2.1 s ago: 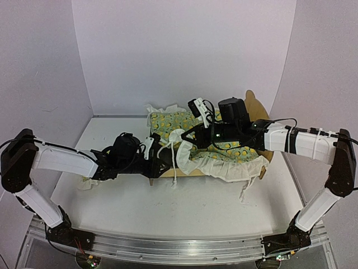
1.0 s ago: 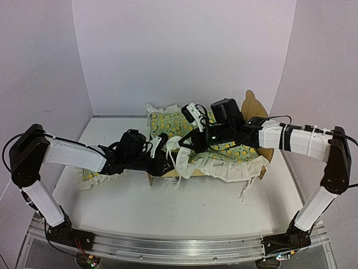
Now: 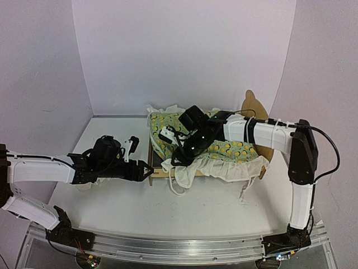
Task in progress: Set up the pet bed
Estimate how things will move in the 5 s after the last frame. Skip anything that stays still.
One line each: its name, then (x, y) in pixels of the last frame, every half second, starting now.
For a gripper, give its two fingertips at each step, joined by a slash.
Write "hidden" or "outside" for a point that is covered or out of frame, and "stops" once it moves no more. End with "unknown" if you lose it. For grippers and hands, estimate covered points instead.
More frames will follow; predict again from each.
robot's left gripper: (140, 169)/(153, 171) (135, 168)/(148, 169) (133, 169)/(145, 170) (133, 171)/(145, 172) (143, 178)/(149, 183) (158, 177)/(161, 180) (156, 175)/(162, 180) (158, 173)/(162, 175) (157, 165)/(163, 168) (161, 170)/(161, 171) (164, 187)/(164, 187)
robot's right gripper: (173, 165)/(176, 160) (174, 171)/(175, 168) (172, 179)/(176, 168) (174, 174)/(175, 171) (171, 172)/(172, 169) (171, 164)/(171, 162) (169, 162)/(170, 159) (170, 162)/(170, 160) (170, 161)/(170, 159) (171, 162)/(172, 160) (173, 170)/(175, 164)

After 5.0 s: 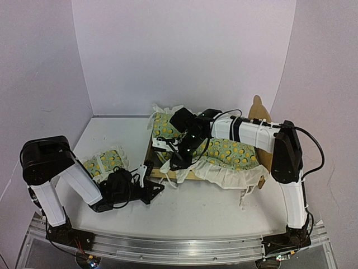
robot's left gripper: (163, 187)/(164, 187) (148, 189)/(148, 189) (145, 189)/(145, 189) (142, 188)/(143, 188) (137, 191)/(137, 191) (143, 196)/(144, 196) (144, 197)/(144, 197) (145, 193)/(146, 193) (143, 192)/(143, 192) (140, 194)/(140, 194) (139, 196)/(139, 196)
robot's right gripper: (172, 170)/(174, 161) (162, 172)/(182, 161) (165, 198)/(178, 192) (154, 185)/(158, 183) (132, 172)/(132, 172) (135, 169)/(135, 169) (141, 161)/(141, 161) (136, 174)/(140, 174) (145, 192)/(156, 186) (150, 201)/(158, 194) (145, 195)/(153, 188)

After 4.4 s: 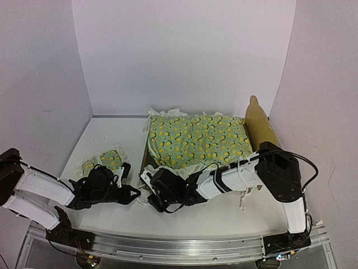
robot's left gripper: (140, 193)/(140, 193) (139, 196)/(139, 196) (137, 197)/(142, 198) (137, 182)/(146, 183) (142, 181)/(142, 182) (144, 184)/(145, 184) (144, 186)/(147, 187) (132, 175)/(136, 172) (134, 183)/(138, 178) (136, 183)/(140, 178) (140, 179)/(141, 177)
robot's right gripper: (150, 202)/(157, 195) (145, 195)/(153, 187) (152, 193)/(152, 193) (151, 191)/(151, 191) (153, 190)/(153, 190) (148, 178)/(148, 178) (145, 181)/(145, 181) stops

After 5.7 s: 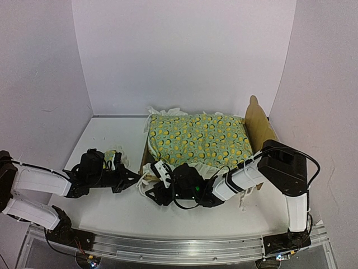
robot's left gripper: (140, 178)/(140, 177) (139, 172)/(139, 171) (137, 173)/(137, 172) (135, 163)/(135, 162) (124, 147)/(125, 147) (115, 167)/(116, 167) (111, 182)/(121, 176) (147, 163)/(161, 164) (149, 171)/(156, 173) (144, 169)/(144, 169) (139, 180)/(139, 180)
robot's right gripper: (147, 193)/(155, 187) (137, 192)/(148, 183) (149, 191)/(149, 191) (161, 192)/(161, 192) (166, 188)/(166, 188) (168, 190)/(168, 190) (174, 214)/(184, 202) (185, 176)/(203, 164) (185, 176)/(202, 164) (162, 186)/(176, 171) (162, 193)/(173, 185)

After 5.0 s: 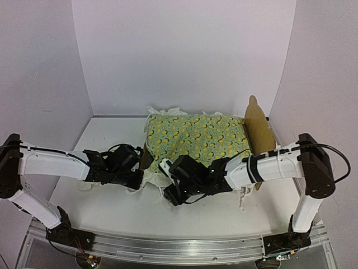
wooden pet bed frame: (208, 149) (206, 149) (205, 149) (204, 149) (203, 149) (202, 149) (211, 150) (221, 152) stops
lemon-print mattress with white ruffles and ties: (198, 149) (197, 149) (196, 147) (195, 148) (194, 149) (194, 150) (202, 154) (211, 158) stops
robot's left gripper: (139, 179)/(139, 180) (136, 176)/(136, 176) (134, 174)/(134, 174) (133, 175)/(133, 175) (119, 185)/(133, 185) (124, 149)/(140, 146) (142, 162)/(148, 162) (165, 192)/(174, 194) (137, 146)/(151, 144) (151, 153)/(161, 150) (166, 161)/(176, 163)
robot's right gripper: (165, 196)/(177, 187) (184, 184)/(194, 174) (192, 178)/(192, 178) (197, 192)/(197, 192) (187, 192)/(198, 183) (218, 136)/(243, 128) (263, 123)/(274, 121) (251, 106)/(262, 103) (255, 95)/(275, 91) (243, 150)/(261, 153) (222, 170)/(238, 169)

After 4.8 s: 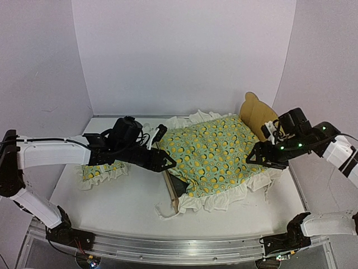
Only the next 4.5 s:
lemon-print mattress with white ruffles and ties: (214, 159) (214, 159) (214, 159) (214, 159) (214, 159) (214, 159) (214, 159) (213, 159) (213, 160) (211, 166)
robot's left gripper: (166, 162)/(175, 164) (157, 156)/(166, 158) (157, 166)/(165, 172) (175, 163)/(178, 178) (183, 171)/(183, 189) (186, 200)/(186, 211) (192, 221)/(192, 222) (179, 194)/(183, 211) (183, 204)/(183, 205) (182, 225)/(182, 225)
robot's right gripper: (247, 161)/(263, 165) (181, 182)/(194, 175) (193, 174)/(193, 174) (188, 175)/(188, 175) (193, 171)/(193, 171) (193, 171)/(193, 171) (194, 172)/(194, 172) (194, 174)/(194, 174) (194, 174)/(194, 174) (188, 180)/(190, 180)

